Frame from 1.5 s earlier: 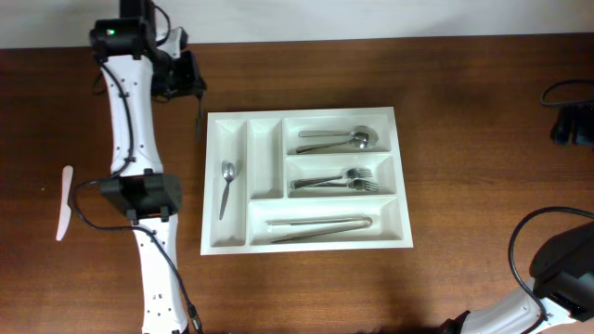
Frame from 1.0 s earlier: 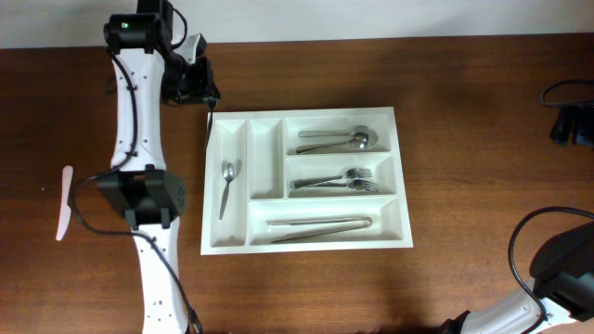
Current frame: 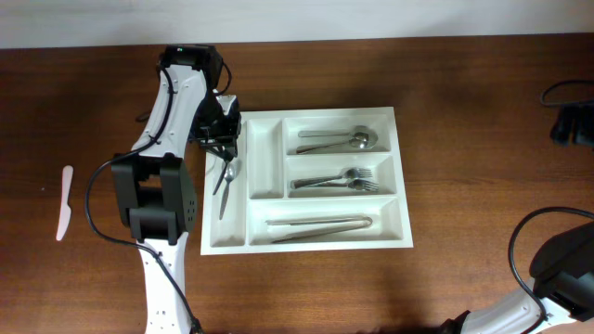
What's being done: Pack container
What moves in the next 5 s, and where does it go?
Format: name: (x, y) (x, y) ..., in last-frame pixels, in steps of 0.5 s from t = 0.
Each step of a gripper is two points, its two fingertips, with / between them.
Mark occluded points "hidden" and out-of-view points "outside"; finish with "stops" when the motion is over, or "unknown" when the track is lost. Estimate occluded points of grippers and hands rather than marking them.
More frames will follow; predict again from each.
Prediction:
small metal teaspoon: (225, 168) (226, 177) (227, 186) (228, 192) stops
robot's left gripper: (226, 155)/(237, 154) (221, 149)/(242, 148) (168, 110)/(209, 101) (66, 135)/(109, 111) (42, 171)/(91, 159) (29, 194)/(75, 179) (35, 181)/(79, 172) (58, 201)/(100, 194) (76, 186)/(118, 182) (62, 190)/(105, 185) (56, 196)/(99, 189)

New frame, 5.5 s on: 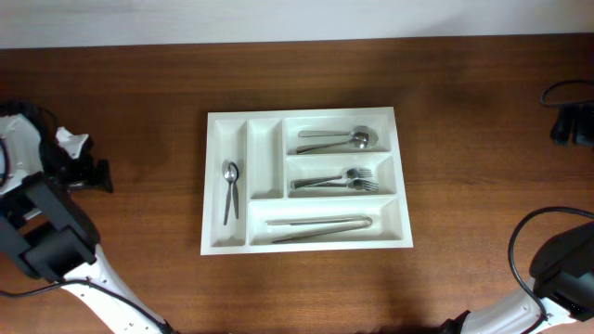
robot's left gripper: (73, 197)/(114, 191) (87, 184)/(129, 180) (93, 180)/(134, 176) (92, 174)/(134, 169) (89, 170)/(130, 162) (62, 186)/(105, 177) (54, 185)/(97, 183) (43, 192)/(86, 188) (46, 198)/(88, 192) (50, 202)/(92, 197) (45, 206)/(87, 199)

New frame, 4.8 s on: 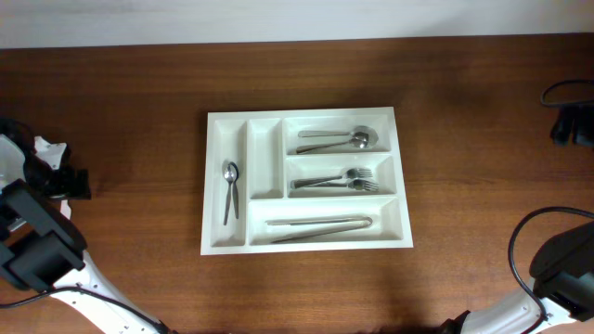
white plastic knife: (65, 203) (65, 203) (65, 203) (65, 203) (65, 203) (66, 203) (66, 203) (67, 202) (80, 184) (137, 147) (209, 139)
robot's left gripper: (48, 204)/(90, 198) (43, 204)/(86, 197) (43, 203)/(86, 197) (47, 206)/(89, 200) (47, 204)/(89, 198) (46, 202)/(88, 197) (53, 200)/(83, 196) (67, 198)/(69, 198) (77, 192)/(80, 191) (136, 131)/(140, 130) (226, 129)/(229, 129)

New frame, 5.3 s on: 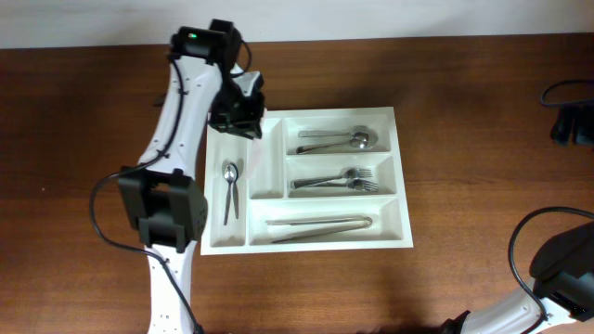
white plastic knife: (257, 145) (266, 149) (269, 153) (269, 161) (266, 164) stops
robot's left gripper: (258, 137)/(262, 136) (274, 136)/(278, 136) (268, 143)/(271, 143) (267, 153)/(270, 152) (253, 155)/(286, 152) (253, 121)/(290, 121) (219, 78)/(264, 82) (170, 77)/(232, 85) (100, 186)/(167, 176) (162, 200)/(211, 191) (189, 194)/(232, 186)

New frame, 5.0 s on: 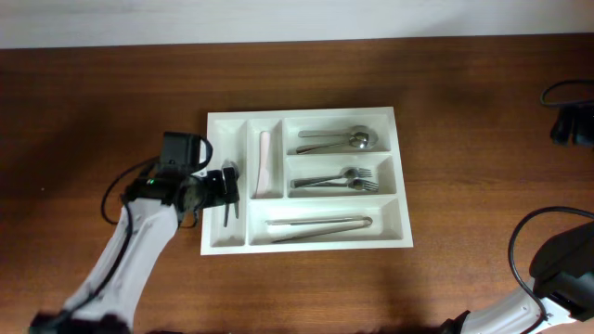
robot's left gripper: (190, 194)/(233, 187) (190, 179)/(232, 172) (169, 158)/(214, 150) (169, 159)/(214, 152) (164, 149)/(211, 145) (151, 156)/(202, 152) (151, 204)/(205, 202) (169, 251)/(218, 248) (161, 212)/(217, 235) (167, 200)/(220, 222) (161, 203)/(216, 220)

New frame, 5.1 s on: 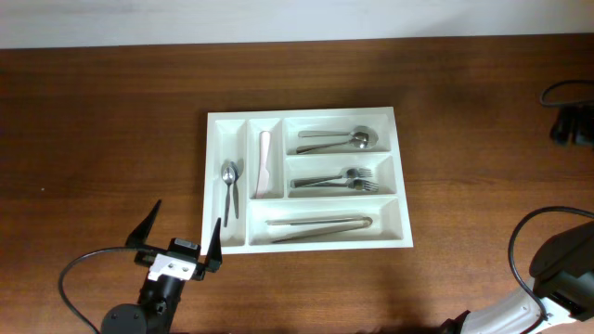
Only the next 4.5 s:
robot's left gripper: (161, 201)/(216, 217) (161, 204)/(213, 215) (153, 208)/(205, 215) (148, 210)/(200, 213) stops
robot's right gripper: (554, 135)/outside (554, 135)/outside (554, 135)/outside (554, 135)/outside (554, 135)/outside (554, 135)/outside (562, 66)/outside (454, 96)/(517, 80) (438, 190)/(505, 174) (427, 200)/(492, 184)

